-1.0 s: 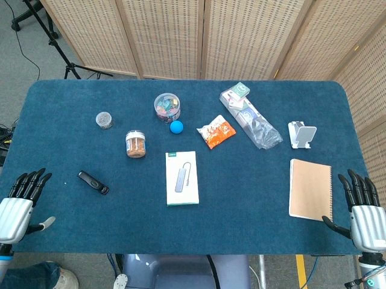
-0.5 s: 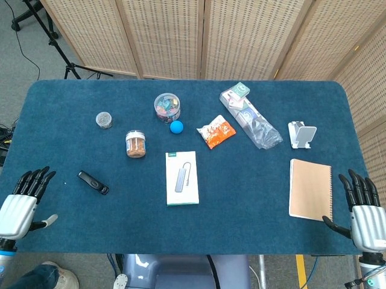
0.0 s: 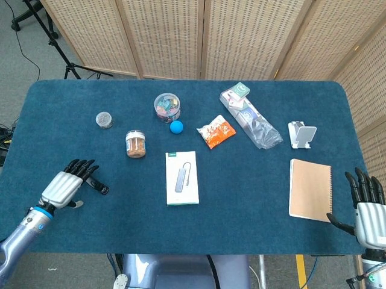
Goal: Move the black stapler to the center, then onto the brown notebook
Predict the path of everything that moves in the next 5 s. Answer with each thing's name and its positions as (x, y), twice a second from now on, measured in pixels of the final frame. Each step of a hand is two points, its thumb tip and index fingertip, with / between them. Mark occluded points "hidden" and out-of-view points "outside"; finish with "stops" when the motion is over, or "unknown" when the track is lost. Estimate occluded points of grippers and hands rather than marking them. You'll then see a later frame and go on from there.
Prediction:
black stapler: (93, 182) (93, 182) (105, 178) (153, 180) (205, 190) (210, 196) (212, 199) stops
left robot hand: (83, 202)/(98, 166) (94, 191)/(102, 173) (106, 186)/(113, 172) (155, 189)/(162, 177) (212, 199)/(222, 188) (217, 201)/(238, 184) (191, 198)/(212, 172) (115, 196)/(120, 158) (71, 201)/(67, 156) stops
right robot hand: (327, 214)/(346, 173) (327, 214)/(346, 172) (328, 213)/(346, 172) (331, 212)/(351, 171) (336, 210)/(356, 169) (337, 210)/(358, 169) (327, 211)/(339, 171) (296, 210)/(286, 175) (261, 211)/(232, 194) (219, 212)/(205, 207) (215, 210)/(203, 204)

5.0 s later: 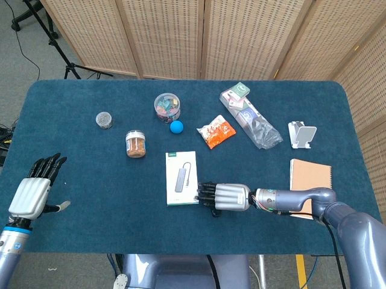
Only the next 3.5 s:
black stapler: (212, 199) (220, 202) (256, 166) (308, 175) (312, 184) (309, 185) (311, 192) (311, 192)
left robot hand: (70, 202)/(66, 158) (71, 202)/(68, 158) (72, 203)/(70, 159) (74, 205)/(74, 161) (79, 210)/(82, 166) (79, 209)/(81, 165) (78, 209)/(80, 165) (75, 208)/(76, 164)
right robot hand: (215, 210)/(203, 204) (221, 213)/(210, 207) (258, 176)/(247, 172) (309, 185)/(298, 178) (313, 192)/(302, 184) (311, 194)/(299, 182) (317, 193)/(298, 173) (319, 192)/(297, 164)

